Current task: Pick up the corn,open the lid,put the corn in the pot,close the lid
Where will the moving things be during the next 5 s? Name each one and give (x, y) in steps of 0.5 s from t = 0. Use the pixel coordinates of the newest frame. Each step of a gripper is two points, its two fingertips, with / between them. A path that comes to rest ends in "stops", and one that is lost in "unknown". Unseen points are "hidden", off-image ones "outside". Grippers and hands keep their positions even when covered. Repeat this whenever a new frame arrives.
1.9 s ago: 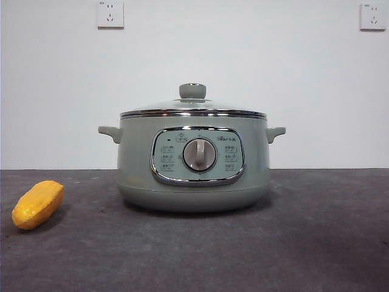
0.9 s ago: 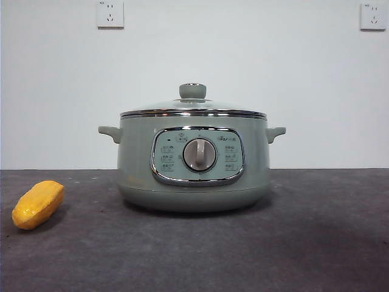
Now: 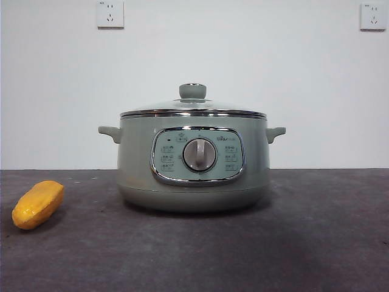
yellow corn cob: (38, 204) (38, 204) (38, 204) (38, 204) (38, 204) (38, 204) (38, 204) (39, 203) (44, 176) (116, 30) hidden
right gripper: outside outside outside (131, 0)/(169, 35) (0, 26)/(58, 74) (0, 123)/(51, 151) (0, 171)/(65, 181) (1, 205)/(73, 209) (21, 193)/(63, 191) (105, 37)/(137, 41) outside

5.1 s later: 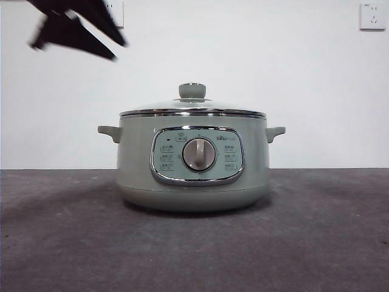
yellow corn cob: hidden hidden hidden hidden (372, 0) (269, 48) hidden hidden hidden hidden hidden
glass pot lid with knob: (193, 104) (193, 104) (193, 104) (193, 104) (192, 94) (116, 59) (67, 54) (61, 54) (79, 53) (129, 55) (178, 82)
left gripper: (115, 59)/(126, 46) (169, 78)/(203, 65) (176, 101)/(218, 96) (185, 99)/(209, 98) (184, 84)/(207, 84) (110, 45)/(133, 46) (60, 40)/(84, 42) (53, 41)/(78, 42) (70, 39)/(96, 39) (118, 37)/(144, 36) (166, 64)/(194, 63)
right gripper: outside outside outside outside outside (233, 67)/(253, 75) (195, 118)/(217, 123) (181, 145)/(211, 147) (209, 92)/(240, 94) (277, 20)/(307, 21) outside

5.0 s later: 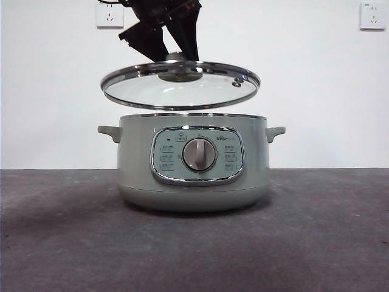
glass pot lid with knob: (180, 84) (190, 100) (192, 102) stops
left gripper: (167, 66)/(196, 64) (178, 90)/(206, 88) (180, 92)/(208, 91) (185, 97)/(210, 96) (185, 98)/(209, 97) (181, 92)/(209, 90) (176, 75)/(215, 68) outside outside outside outside

